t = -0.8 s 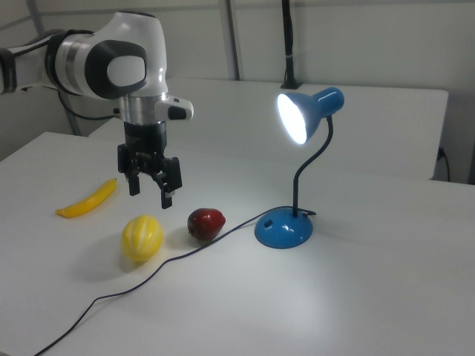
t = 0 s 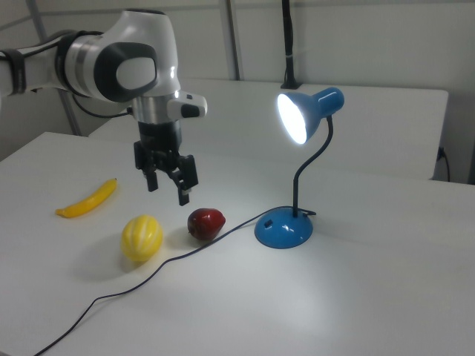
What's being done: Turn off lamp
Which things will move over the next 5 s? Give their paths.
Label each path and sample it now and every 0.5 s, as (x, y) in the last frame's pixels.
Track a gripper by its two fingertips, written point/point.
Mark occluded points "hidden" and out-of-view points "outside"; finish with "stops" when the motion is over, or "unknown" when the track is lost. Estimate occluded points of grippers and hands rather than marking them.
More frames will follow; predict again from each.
robot gripper: (153, 190)/(183, 204) (198, 207)/(206, 211) (235, 211)/(240, 213) (263, 213)/(266, 216) (273, 215)/(275, 218) (271, 217)/(274, 219) (270, 218)/(272, 221) (269, 219)/(272, 222) (266, 223)/(269, 226) (261, 231)/(263, 234) (255, 239)/(258, 243)

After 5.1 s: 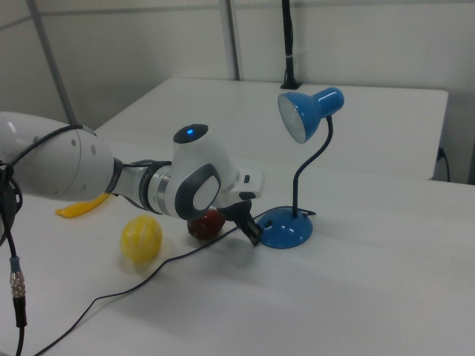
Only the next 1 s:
robot gripper: (254, 241)/(257, 245) (202, 221)/(218, 228) (151, 202)/(178, 212)

